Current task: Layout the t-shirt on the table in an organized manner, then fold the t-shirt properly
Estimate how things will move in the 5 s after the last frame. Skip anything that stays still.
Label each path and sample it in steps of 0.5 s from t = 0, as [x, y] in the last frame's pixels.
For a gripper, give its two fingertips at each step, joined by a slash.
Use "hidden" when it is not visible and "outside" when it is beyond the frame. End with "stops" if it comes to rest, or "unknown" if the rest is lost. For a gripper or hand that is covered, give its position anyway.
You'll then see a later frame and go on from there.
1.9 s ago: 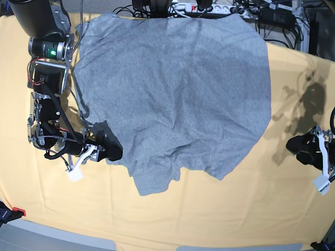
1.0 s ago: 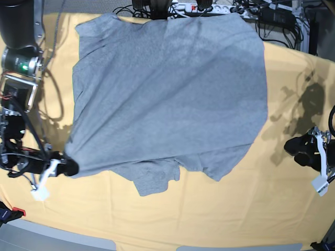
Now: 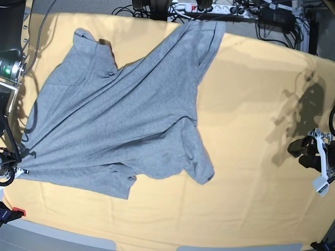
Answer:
grey t-shirt: [121, 118] [103, 121] [90, 127] [89, 129] [89, 129] [89, 129] [89, 129] [89, 129] [89, 129] [93, 130] [103, 134]
robot's left gripper: [300, 161]/[290, 150] [301, 162]/[291, 151] [301, 162]/[291, 151] [272, 159]/[263, 148] [224, 153]/[212, 145] [190, 180]/[177, 172] [197, 193]/[183, 186] [193, 185]/[180, 179] [189, 197]/[188, 197] [174, 182]/[162, 176] [173, 181]/[172, 181]
robot's right gripper: [17, 175]/[15, 175] [2, 174]/[0, 173] outside [31, 213]/[18, 209] [56, 213]/[45, 211] [70, 212]/[59, 211] [71, 207]/[60, 206] [72, 205]/[61, 204] stops

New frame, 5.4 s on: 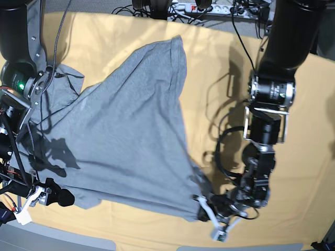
grey t-shirt: [111, 137] [117, 142] [124, 146] stops
robot's left gripper: [205, 217]/[205, 217] [247, 222]/[246, 221] [239, 199]/[222, 194] [221, 184]/[212, 180] [227, 198]/[217, 190] [212, 177]/[204, 167] [206, 152]/[199, 140] [225, 163]/[217, 153] [227, 152]/[219, 142] stops
robot's right gripper: [72, 203]/[61, 202] [72, 203]/[61, 202] [72, 203]/[61, 202] [62, 191]/[53, 191] [57, 148]/[44, 155] [36, 134]/[26, 138] [28, 119]/[13, 119] [34, 117]/[18, 112] [32, 113]/[17, 105] [38, 111]/[23, 104] [40, 108]/[39, 108]

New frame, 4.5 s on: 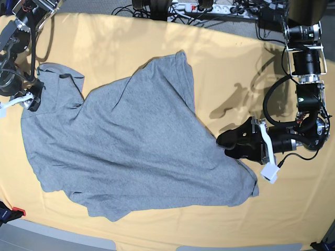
grey t-shirt: [125, 146] [125, 146] [125, 146] [126, 146] [126, 146] [126, 146] [127, 146] [127, 146] [131, 144] [136, 141] [141, 136]
robot's left gripper: [228, 152]/[220, 142] [228, 152]/[220, 142] [224, 148]/[217, 137] [214, 93]/[203, 80] [188, 78]/[176, 70] [200, 74]/[183, 67] [211, 80]/[193, 78] [189, 68]/[174, 65] [177, 71]/[172, 69] [186, 68]/[184, 67] [275, 81]/[274, 80]
robot's right gripper: [38, 111]/[23, 104] [40, 108]/[39, 108] [38, 113]/[38, 113] [40, 109]/[39, 109] [41, 110]/[41, 110] [46, 108]/[45, 108] [46, 108]/[45, 108] [46, 108]/[45, 108] [47, 109]/[46, 109] [42, 108]/[41, 108] [35, 100]/[34, 100]

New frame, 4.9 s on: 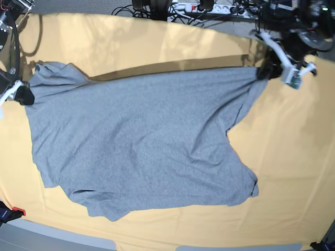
grey t-shirt: [140, 138] [146, 129] [151, 120] [157, 115] [158, 111] [156, 106] [155, 100] [153, 91] [151, 95] [150, 97] [150, 97]
robot's left gripper: [265, 76]/[263, 75] [279, 76]/[278, 74] [286, 58]/[285, 56] [309, 71]/[308, 69] [291, 55]/[290, 54] [287, 56]/[286, 54] [286, 40]/[285, 39] [283, 29]/[282, 27] [286, 37]/[275, 17] [323, 87]/[307, 69] [331, 106]/[321, 104]
robot's right gripper: [31, 106]/[30, 107] [40, 83]/[39, 84] [51, 53]/[50, 54] [60, 43]/[59, 44] [59, 43]/[58, 44] [62, 21]/[61, 21] [64, 8]/[63, 9] outside outside outside/[66, 3] [79, 3]/[67, 16]

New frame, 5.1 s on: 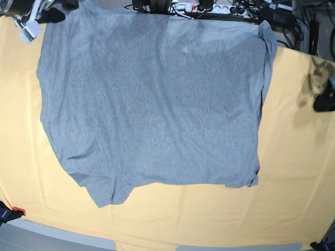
robot's left gripper: [323, 110]/[315, 109] [283, 140]/[273, 140] [253, 154]/[242, 155] [244, 162]/[234, 162] [268, 181]/[255, 182] [260, 178]/[245, 176] [251, 171]/[250, 171] [250, 200]/[249, 200] [249, 200]/[248, 200] [247, 176]/[246, 176] [247, 175]/[246, 175]
robot's right gripper: [78, 6]/[66, 20] [78, 10]/[66, 23] [78, 10]/[66, 23] [78, 10]/[66, 23] [79, 9]/[66, 23] [79, 9]/[66, 23] [79, 10]/[66, 23] [79, 10]/[66, 23] [77, 30]/[64, 44] [44, 117]/[27, 126] [60, 157]/[44, 158]

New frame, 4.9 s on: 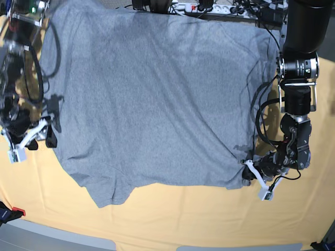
grey t-shirt: [153, 98] [153, 98] [153, 98] [153, 98] [153, 101] [153, 103] [152, 106] [150, 110] [150, 112] stops
robot's left gripper: [247, 175]/[246, 175] [246, 175]/[245, 175] [245, 176]/[244, 176] [245, 176]/[244, 175] [245, 176]/[244, 176] [249, 194]/[248, 194] [252, 217]/[251, 217] [245, 228]/[244, 228] [245, 214]/[244, 214] [261, 224]/[248, 220] [274, 210]/[264, 208]
robot's right gripper: [58, 148]/[41, 151] [69, 168]/[58, 163] [82, 167]/[69, 163] [71, 168]/[58, 162] [73, 165]/[72, 165] [47, 177]/[46, 177] [41, 191]/[39, 191] [38, 190]/[37, 190] [37, 186]/[36, 186] [41, 193]/[28, 189] [46, 176]/[33, 176]

